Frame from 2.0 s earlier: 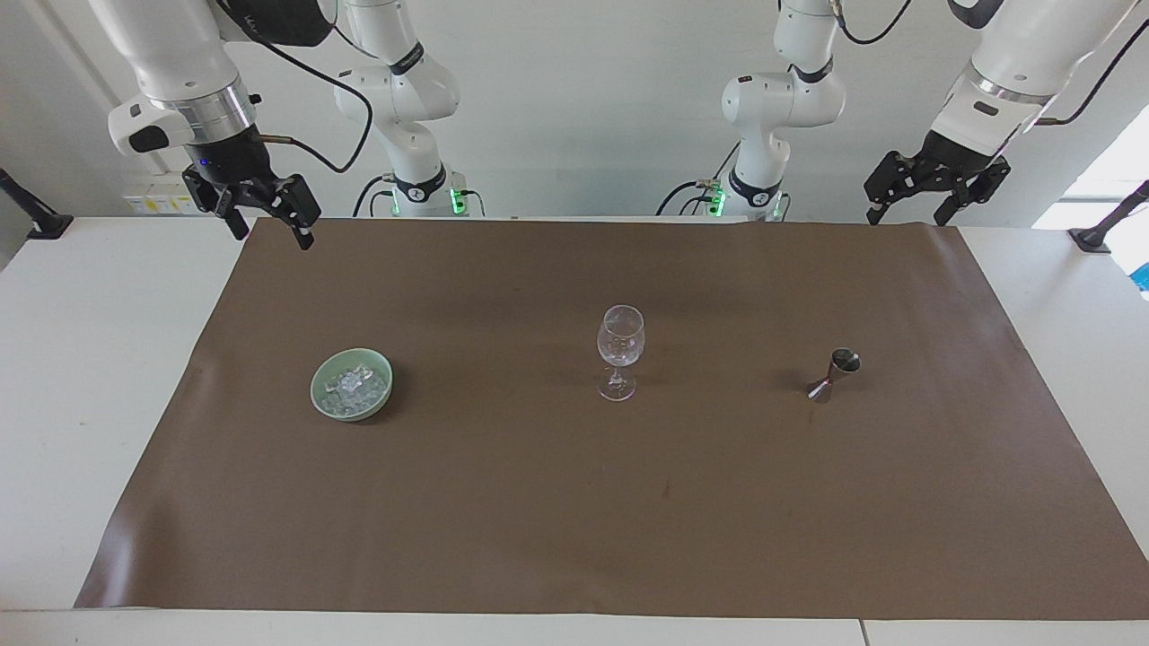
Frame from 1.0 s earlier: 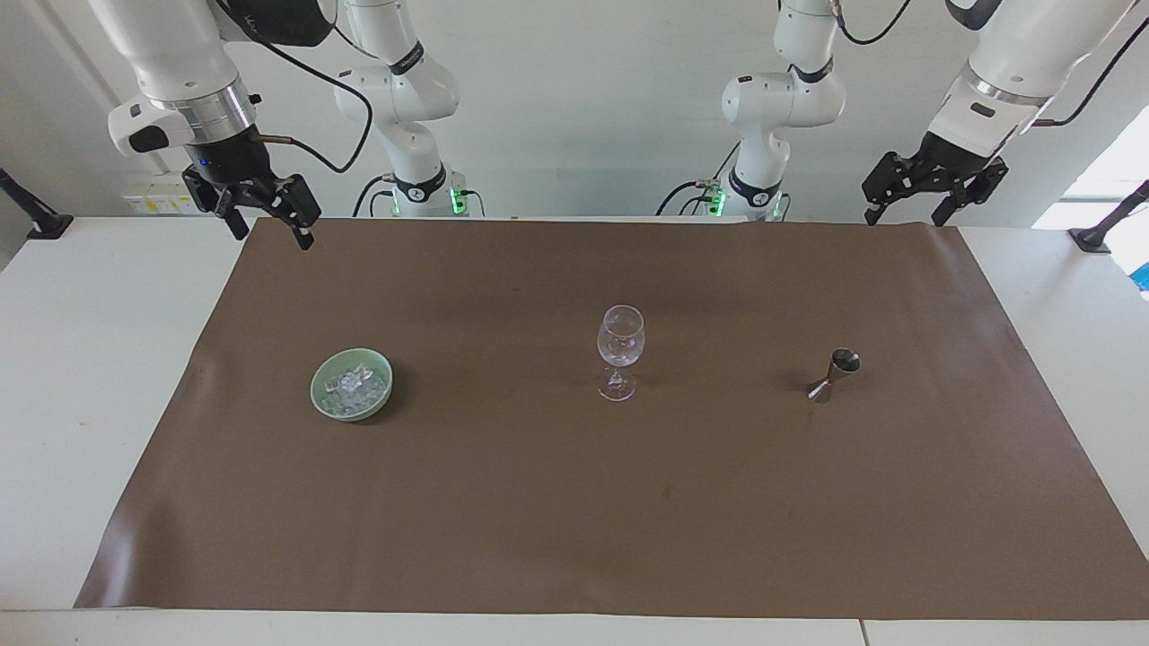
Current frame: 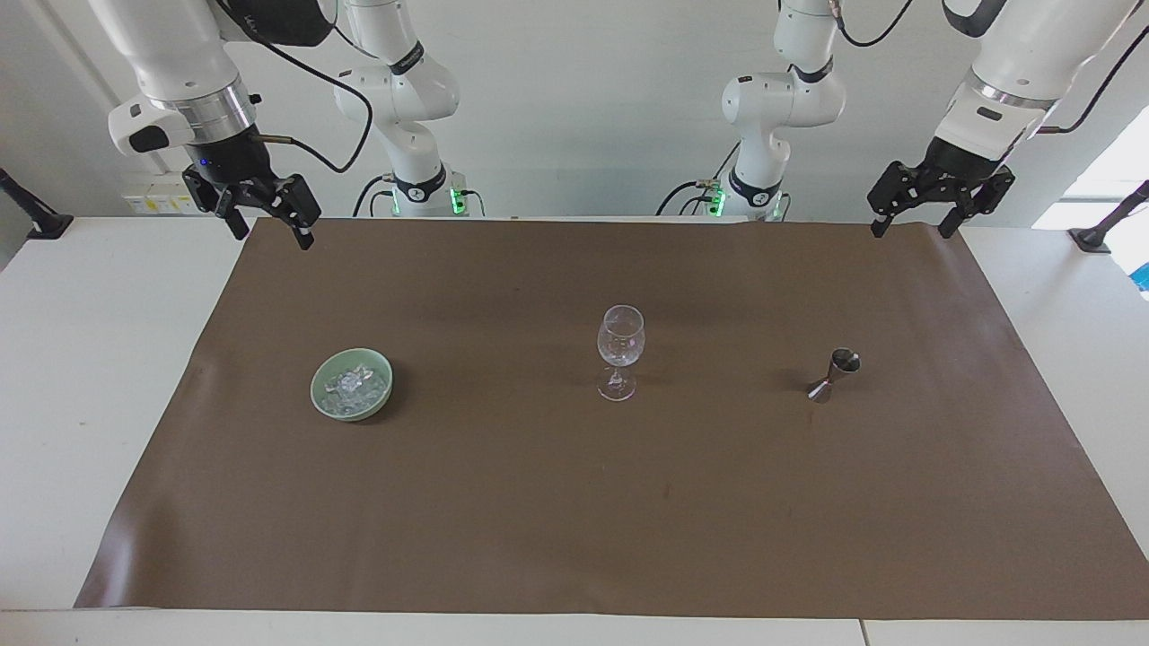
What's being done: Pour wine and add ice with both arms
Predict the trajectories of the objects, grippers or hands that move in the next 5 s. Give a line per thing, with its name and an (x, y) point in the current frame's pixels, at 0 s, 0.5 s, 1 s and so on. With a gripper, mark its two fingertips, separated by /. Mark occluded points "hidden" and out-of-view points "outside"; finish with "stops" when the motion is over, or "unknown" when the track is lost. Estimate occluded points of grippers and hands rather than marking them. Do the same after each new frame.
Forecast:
robot's left gripper: (880, 232)/(943, 233) (875, 234)/(938, 234) (878, 234)/(940, 234) (881, 236)/(944, 237) (886, 233)/(951, 234) (894, 254)/(959, 255) (889, 282)/(954, 283) (874, 310)/(937, 311) (866, 353)/(925, 353) (907, 361)/(952, 355) (904, 359)/(934, 346)

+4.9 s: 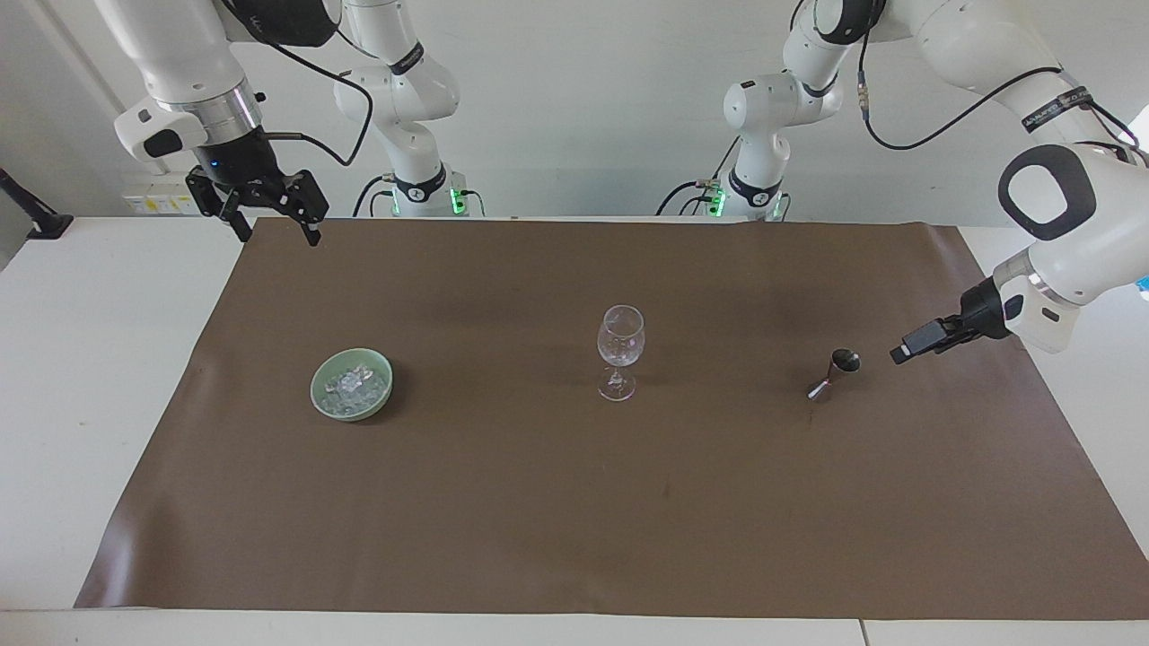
robot's left gripper: (898, 358)/(935, 349) (896, 363)/(911, 343) (888, 375)/(881, 344) (899, 388)/(880, 351) (889, 388)/(863, 350) (885, 392)/(855, 353) (875, 399)/(844, 360) (865, 400)/(834, 361) (852, 402)/(822, 362) stops

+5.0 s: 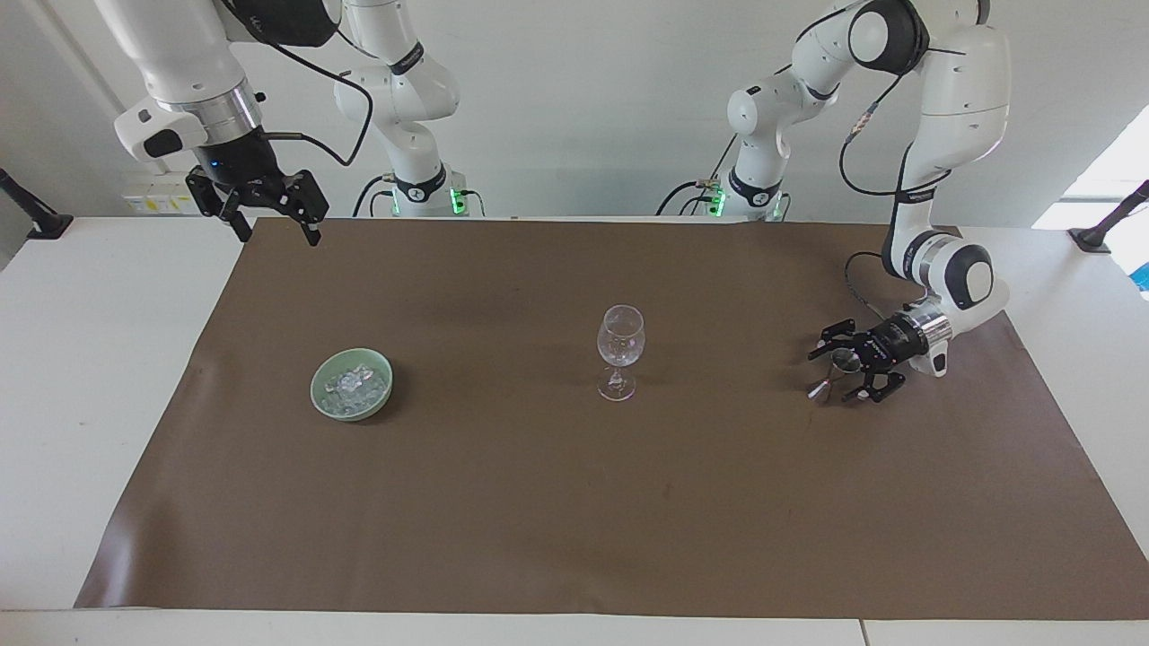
metal jigger: (833, 375) (833, 375) (833, 375) (834, 374) (835, 372) (827, 362) (808, 358) (796, 346) (750, 328) (699, 317) (679, 317)
robot's left gripper: (845, 399)/(813, 361) (847, 399)/(814, 361) (841, 394)/(817, 367) (830, 386)/(822, 378) (839, 384)/(831, 376) (828, 377)/(820, 368) (811, 373)/(803, 364) (797, 361)/(789, 351) (750, 343)/(743, 334) (699, 330)/(693, 322) (678, 330)/(672, 322)

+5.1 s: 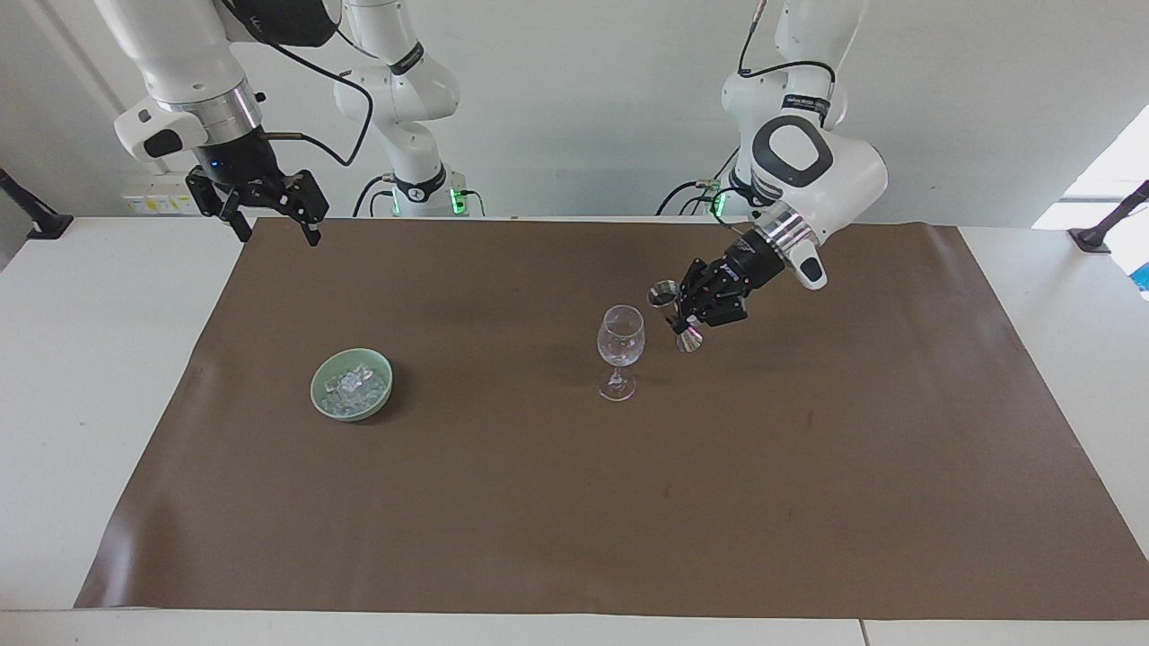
metal jigger: (677, 318) (673, 319) (669, 320) (668, 323) (668, 325) (669, 327) (669, 328) (668, 328) (666, 328) (660, 330) (656, 333)
robot's left gripper: (675, 330)/(670, 323) (673, 333)/(668, 326) (670, 334)/(666, 329) (668, 335)/(665, 331) (663, 337)/(661, 334) (670, 339)/(668, 337) (667, 339)/(667, 337) (666, 339)/(667, 337) (664, 340)/(665, 339) (659, 341)/(661, 340) (654, 342)/(659, 343)

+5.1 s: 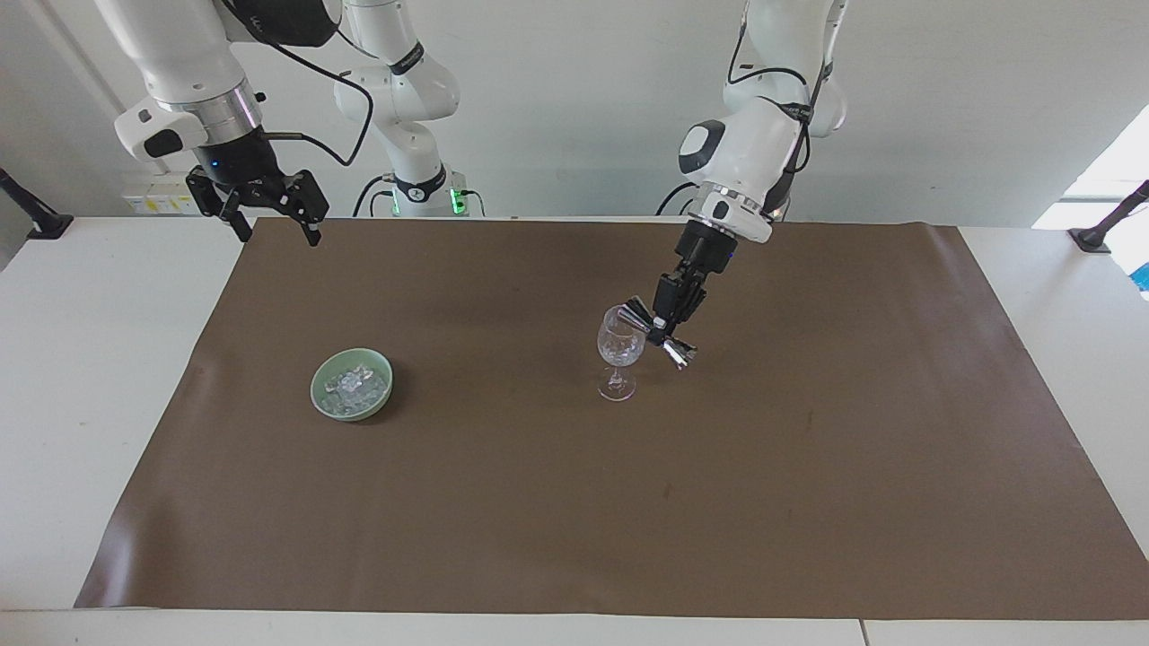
metal jigger: (655, 334) (653, 334) (648, 334) (647, 334) (653, 336) (669, 342) (698, 347) (735, 349) (765, 345) (794, 345) (834, 348)
robot's left gripper: (654, 342)/(659, 343) (651, 343)/(657, 344) (644, 342)/(651, 343) (640, 341)/(649, 343) (644, 340)/(652, 342) (655, 348)/(663, 348) (689, 357)/(694, 355) (733, 363)/(734, 358) (764, 355)/(762, 348) (793, 357)/(787, 349) (842, 365)/(834, 355)

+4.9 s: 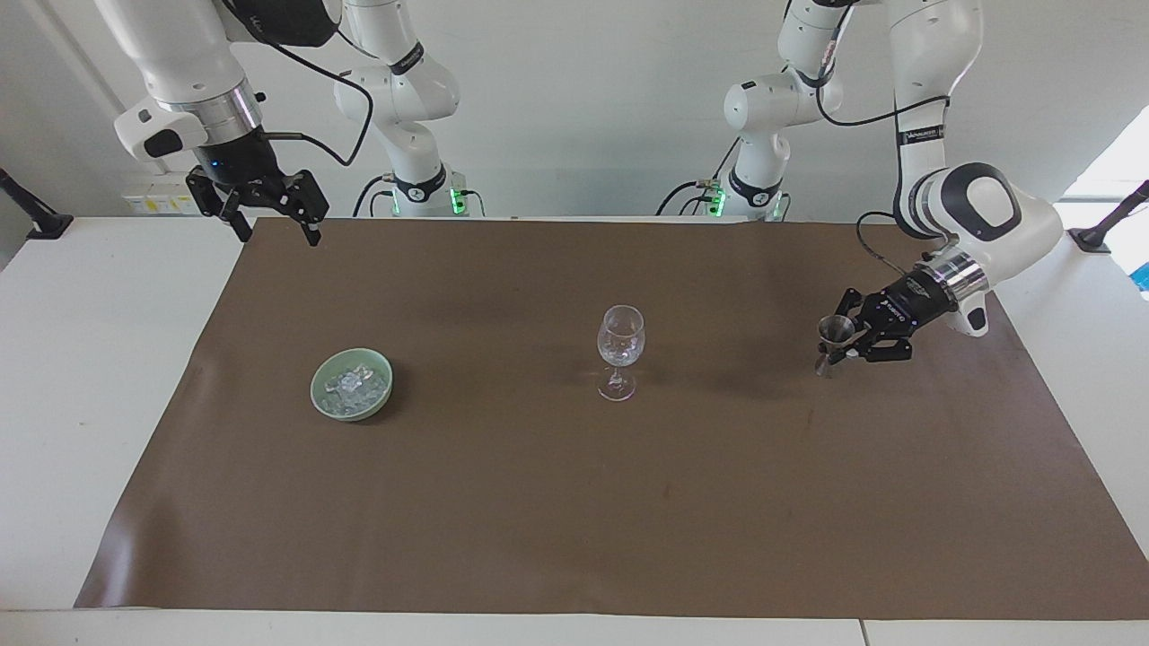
metal jigger: (831, 346) (853, 360) (860, 366) (844, 364) (840, 366) (835, 370) stops
robot's left gripper: (835, 362)/(827, 353) (866, 379)/(857, 369) (861, 380)/(852, 372) (846, 379)/(837, 371) (845, 380)/(835, 372) (837, 385)/(828, 378) (836, 387)/(827, 379) (835, 388)/(826, 381) (836, 389)/(827, 382) (839, 390)/(828, 381) (846, 393)/(823, 376)
robot's right gripper: (249, 237)/(313, 242) (249, 237)/(313, 242) (249, 237)/(313, 242) (249, 237)/(313, 242) (249, 237)/(313, 242) (249, 237)/(313, 242) (255, 230)/(317, 235) (265, 253)/(326, 258) (292, 286)/(350, 289) (303, 321)/(360, 322) (309, 345)/(365, 347)

